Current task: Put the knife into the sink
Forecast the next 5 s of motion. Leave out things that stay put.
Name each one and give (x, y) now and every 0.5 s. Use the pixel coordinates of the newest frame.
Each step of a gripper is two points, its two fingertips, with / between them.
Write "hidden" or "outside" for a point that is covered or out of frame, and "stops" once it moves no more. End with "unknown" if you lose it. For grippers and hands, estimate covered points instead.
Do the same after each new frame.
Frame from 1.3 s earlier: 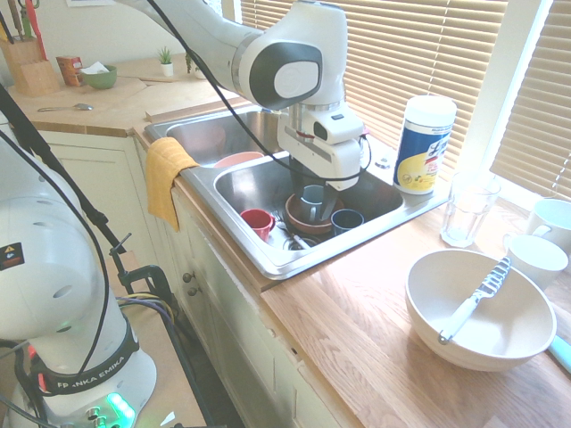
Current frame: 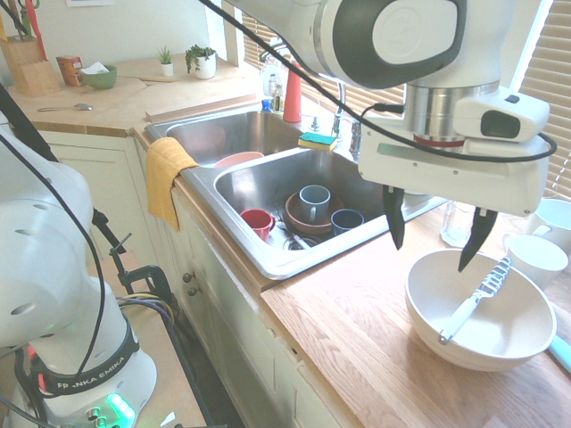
knife with white handle and patterned blade: (476, 299) (476, 299) (476, 299) (475, 299) (473, 289) (449, 254) (374, 203) (318, 181) (316, 206) (320, 219) (320, 223)
gripper: (460, 266)/(403, 246) (499, 319)/(439, 290) (494, 324)/(441, 297) (482, 320)/(449, 303) (468, 314)/(463, 311) (430, 210)/(426, 208) (347, 162)/(345, 161) (308, 190)/(306, 189) (307, 215)/(305, 214) (315, 227)/(314, 226) (316, 230)/(314, 229)

